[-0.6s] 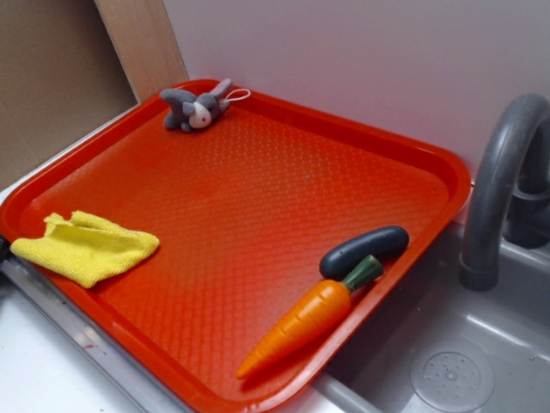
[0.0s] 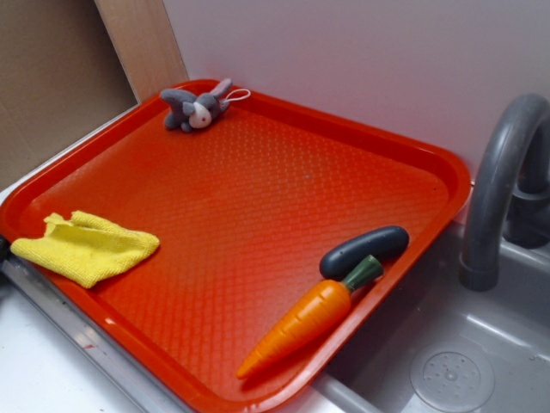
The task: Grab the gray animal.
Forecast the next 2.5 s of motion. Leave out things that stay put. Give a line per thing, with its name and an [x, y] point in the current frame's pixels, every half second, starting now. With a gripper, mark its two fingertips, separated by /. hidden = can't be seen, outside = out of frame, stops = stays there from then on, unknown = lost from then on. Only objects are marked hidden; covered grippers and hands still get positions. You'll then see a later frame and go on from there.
robot's right gripper: outside [27, 29]/[24, 68] [103, 61]/[90, 102] [155, 71]/[151, 103] [183, 92]/[179, 124] [175, 108]/[174, 134]

